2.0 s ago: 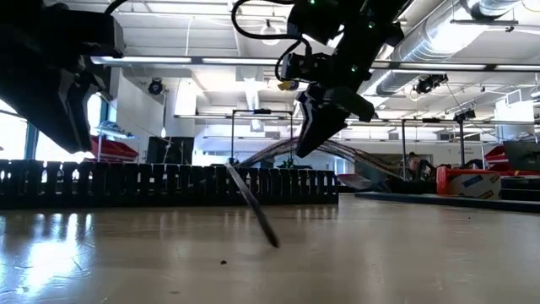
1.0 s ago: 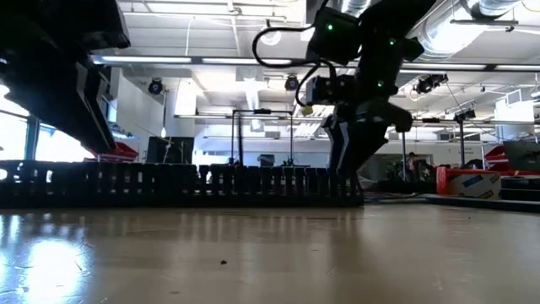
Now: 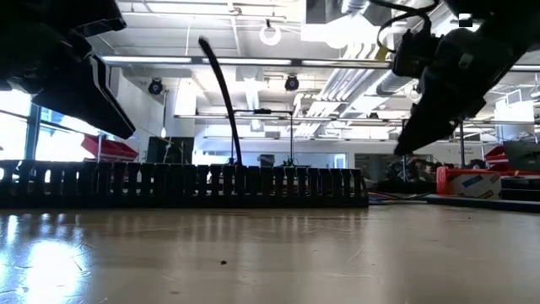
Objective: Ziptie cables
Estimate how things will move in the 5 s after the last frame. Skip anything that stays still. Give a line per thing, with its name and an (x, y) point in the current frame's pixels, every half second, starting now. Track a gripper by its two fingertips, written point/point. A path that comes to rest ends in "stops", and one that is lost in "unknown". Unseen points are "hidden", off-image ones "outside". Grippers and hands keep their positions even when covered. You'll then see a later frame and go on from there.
long black duct cover: (460, 201) (460, 201) (460, 201) (462, 201) (456, 179) (412, 99) (281, 79) (240, 102) (199, 125) (177, 142) (175, 136)
robot's left gripper: (134, 132)/(131, 135) (131, 136)/(129, 140) (129, 138)/(126, 142) (126, 141)/(124, 144) (135, 85)/(133, 83) (136, 2)/(136, 2) outside (65, 56)/(65, 56) (39, 117)/(39, 117) (51, 119)/(51, 119) (54, 131)/(54, 131)
robot's right gripper: (399, 142)/(396, 153) (422, 164)/(429, 153) (440, 200)/(455, 194) (449, 214)/(458, 211) (431, 188)/(437, 187) (364, 102)/(368, 103) (259, 73)/(259, 84) (169, 117)/(174, 123) (162, 136)/(168, 143) stops

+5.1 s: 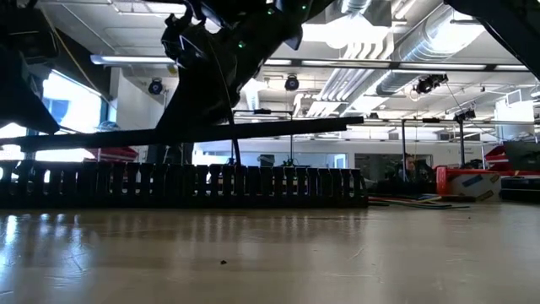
long black duct cover: (175, 135) (180, 147) (181, 150) (181, 156) (182, 162) (183, 163) (184, 165) (184, 165) (183, 166) (179, 166) (189, 165)
black zip tie: (230, 112) (231, 114) (233, 116) (217, 160) (206, 198) (214, 209) (221, 220) (222, 219) (222, 219) (223, 218) (251, 213)
robot's left gripper: (54, 129)/(54, 129) (57, 145)/(57, 145) (57, 158)/(57, 158) (75, 131)/(75, 131) (110, 141)/(110, 141) (112, 181)/(112, 181) (111, 181)/(111, 181) (108, 177)/(108, 177) (109, 176)/(109, 176) (110, 175)/(110, 175) (117, 134)/(117, 134)
robot's right gripper: (160, 131)/(167, 139) (166, 144)/(173, 151) (167, 146)/(174, 153) (164, 161)/(171, 166) (164, 163)/(172, 167) (168, 168)/(175, 170) (196, 137)/(203, 134) (281, 83)/(285, 96) (325, 180)/(329, 182) (275, 113)/(276, 114) (290, 161)/(290, 161)

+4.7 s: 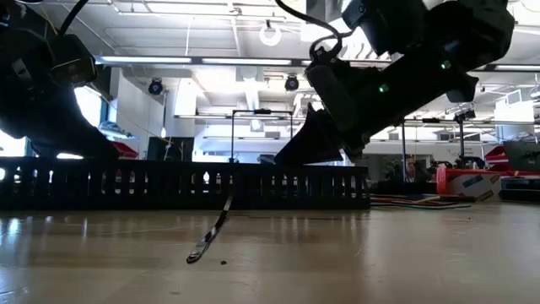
black slotted cable duct: (178, 187) (193, 185) (206, 186) (240, 186) (257, 185) (270, 185) stops
long black duct cover: (177, 166) (194, 165) (207, 167) (240, 170) (257, 170) (270, 170) stops
black zip tie: (223, 217) (263, 213) (268, 214) (241, 207) (267, 205) (288, 203) stops
bundle of coloured wires: (266, 193) (277, 193) (284, 193) (303, 193) (319, 193) (332, 193) stops
robot's left gripper: (109, 175)/(109, 175) (107, 98)/(107, 98) (95, 179)/(95, 179) (135, 174)/(135, 174) (162, 128)/(162, 128) (134, 66)/(134, 66) (133, 92)/(133, 92) (134, 96)/(134, 96) (135, 68)/(135, 68) (140, 87)/(140, 87) (140, 87)/(140, 87)
robot's right gripper: (284, 189)/(284, 189) (297, 153)/(297, 153) (315, 180)/(315, 180) (315, 182)/(315, 182) (322, 139)/(322, 139) (390, 84)/(390, 84) (407, 85)/(407, 85) (412, 87)/(412, 87) (417, 86)/(417, 86) (418, 87)/(418, 87) (428, 87)/(428, 87)

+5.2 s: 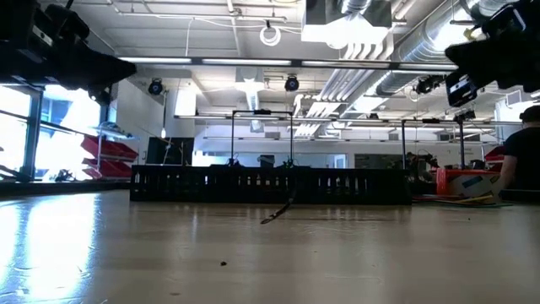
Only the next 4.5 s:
robot's left gripper: (136, 73)/(136, 73) (137, 67)/(137, 67) (137, 70)/(137, 70) (137, 70)/(137, 70) (133, 67)/(133, 67) (122, 58)/(122, 58) stops
robot's right gripper: (445, 58)/(445, 58) (447, 47)/(447, 47) (425, 75)/(425, 75) (424, 83)/(424, 83) stops

